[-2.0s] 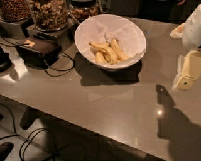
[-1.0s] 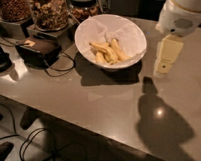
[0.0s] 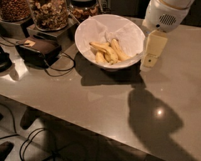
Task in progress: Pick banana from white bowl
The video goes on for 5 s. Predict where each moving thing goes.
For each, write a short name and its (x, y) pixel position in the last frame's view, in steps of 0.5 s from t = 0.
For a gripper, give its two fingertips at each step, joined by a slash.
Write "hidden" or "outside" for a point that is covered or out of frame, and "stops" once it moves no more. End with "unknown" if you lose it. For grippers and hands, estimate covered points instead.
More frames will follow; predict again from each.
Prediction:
robot gripper: (145, 70)/(145, 57) (130, 63)/(130, 50) (117, 54)/(118, 42) (105, 44)/(106, 34) (100, 41)/(101, 31) (95, 39)/(98, 30) (92, 39)/(96, 31) (92, 41)/(96, 32) (95, 43)/(100, 35) (99, 45)/(103, 37) (99, 47)/(104, 39)

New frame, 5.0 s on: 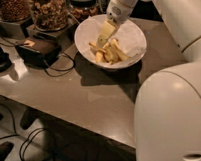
robot gripper: (99, 47)/(104, 39) (98, 48)/(103, 40) (98, 49)/(104, 41) (99, 50)/(105, 42) (100, 52)/(107, 43) (101, 53)/(108, 45) (102, 55)/(108, 46) (102, 57)/(109, 48) (104, 56)/(109, 49) stops

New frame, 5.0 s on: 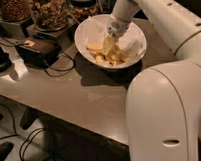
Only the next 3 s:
yellow banana: (106, 53) (108, 47) (111, 44) (114, 42) (115, 43) (123, 53) (130, 65)
robot gripper: (104, 55)/(107, 49) (107, 50)/(110, 44) (110, 47)/(113, 40) (113, 46)/(115, 39) (114, 46)/(116, 40) (121, 56)/(124, 49) (128, 69)/(131, 61)

